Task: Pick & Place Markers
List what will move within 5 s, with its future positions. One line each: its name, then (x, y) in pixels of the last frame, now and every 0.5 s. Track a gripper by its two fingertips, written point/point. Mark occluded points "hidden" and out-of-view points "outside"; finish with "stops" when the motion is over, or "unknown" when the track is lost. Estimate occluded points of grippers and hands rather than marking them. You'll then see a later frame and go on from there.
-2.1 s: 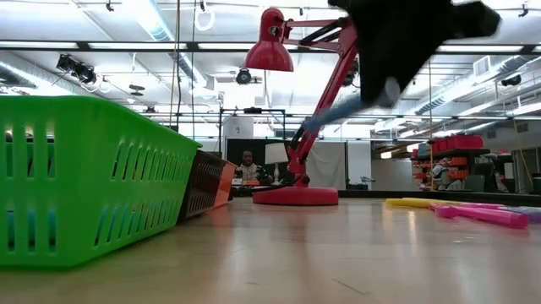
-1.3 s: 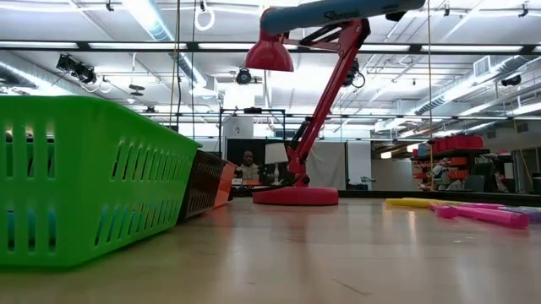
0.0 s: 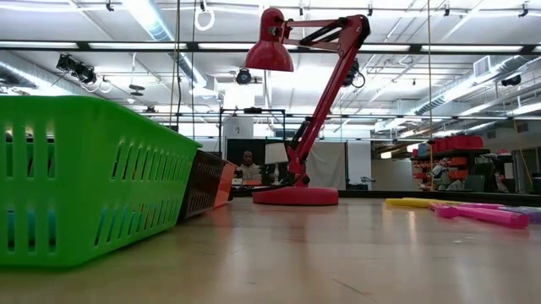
robot's left gripper: outside outside outside outside outside outside outside outside (32, 4)/outside outside (37, 35)/(23, 23)

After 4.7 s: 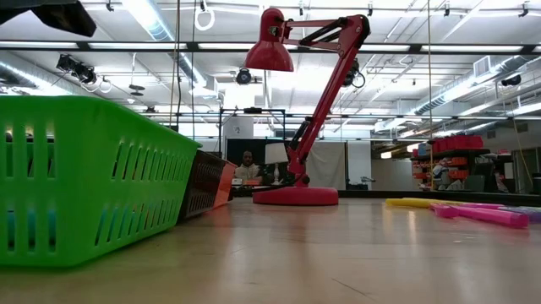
blue marker: hidden hidden (61, 5) (78, 44) (87, 91) (79, 140) (69, 193) (68, 223) stops
robot's left gripper: outside (74, 42)/(62, 31) (105, 42)/(95, 30) (85, 103)/(72, 95) (64, 163)/(49, 159) (47, 163)/(13, 152) (59, 165)/outside (96, 87)/(29, 29) outside outside outside

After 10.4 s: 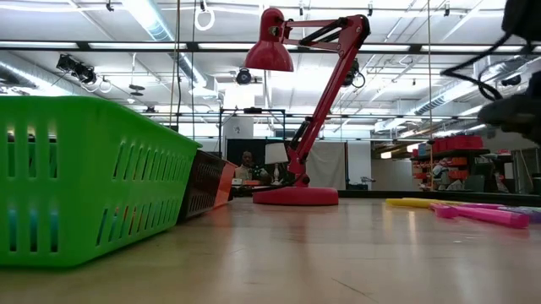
robot's left gripper: outside outside outside outside outside outside outside outside outside outside (198, 21)/outside
robot's right gripper: outside outside (504, 11)/(504, 15) outside outside outside outside outside outside outside outside

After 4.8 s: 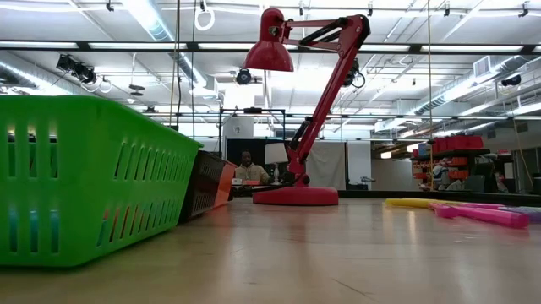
robot's left gripper: outside (180, 55)/(170, 22) (138, 32)/outside (61, 137)/outside (68, 115)/outside (51, 87)/outside (39, 138)/outside (44, 168)/outside (16, 196)/outside (22, 196)/outside (69, 202)/outside

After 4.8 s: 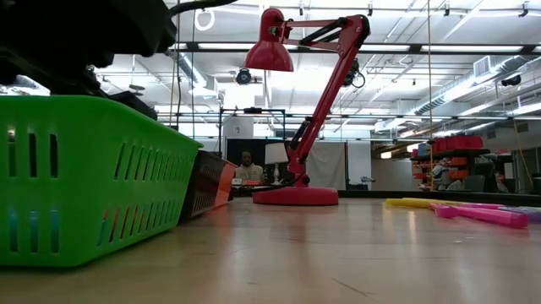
blue marker: (68, 225) (73, 224) (78, 223) (91, 223) (114, 221) (97, 225) (105, 228) stops
green plastic basket: (86, 177) (95, 179) (101, 180) (110, 181) (121, 182) (117, 182) (123, 181) stops
brown plastic basket: (184, 183) (191, 183) (195, 183) (197, 183) hidden hidden hidden hidden hidden hidden hidden
robot's left gripper: (51, 201)/outside (63, 201)/outside (82, 204)/(10, 205) (112, 223)/(57, 240) (123, 230)/(71, 248) (104, 250)/(57, 267) (134, 206)/(97, 214) (118, 206)/(86, 211) (94, 191)/(49, 192) (98, 220)/(53, 225) (101, 198)/(60, 199)

